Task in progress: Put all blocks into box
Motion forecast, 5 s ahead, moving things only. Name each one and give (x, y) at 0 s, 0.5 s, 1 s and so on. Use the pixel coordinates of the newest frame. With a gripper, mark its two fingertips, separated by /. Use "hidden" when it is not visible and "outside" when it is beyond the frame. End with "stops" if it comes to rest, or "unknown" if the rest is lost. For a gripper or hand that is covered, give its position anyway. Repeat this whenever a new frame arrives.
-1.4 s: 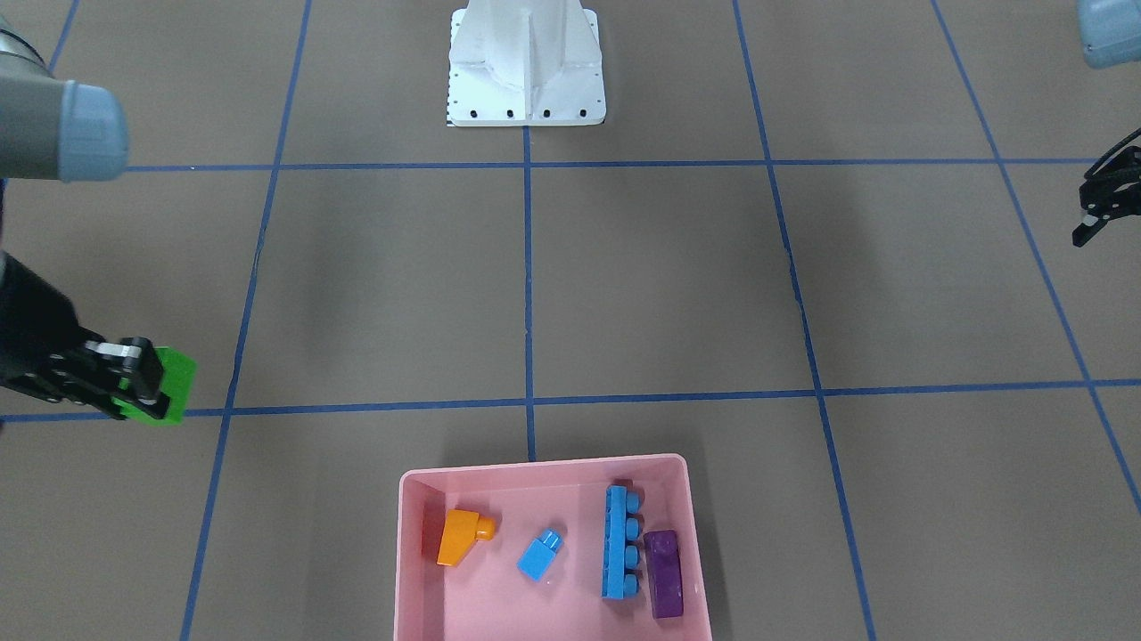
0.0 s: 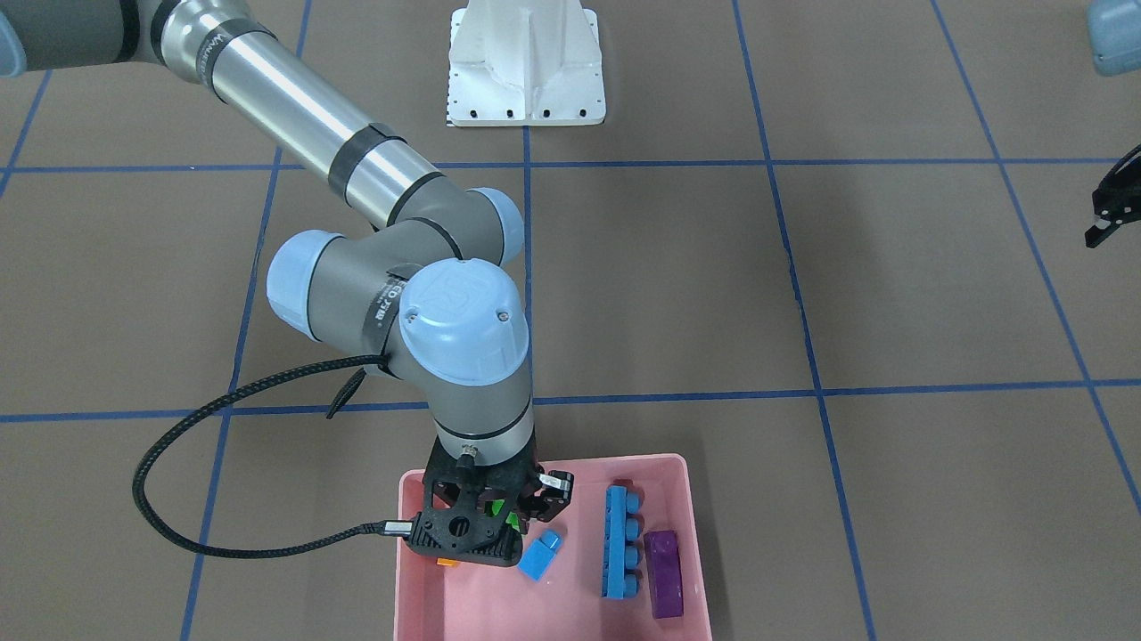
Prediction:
green block: (505, 516) (518, 517) (532, 518) stops
robot's left gripper: outside/(1091, 244) outside/(1093, 244) outside/(1116, 246) outside outside stops
robot's right gripper: (520, 524)/(489, 520) (548, 527)/(502, 521) (524, 502)/(437, 491) (373, 453)/(280, 455) (105, 386)/(8, 401) outside outside outside outside outside outside

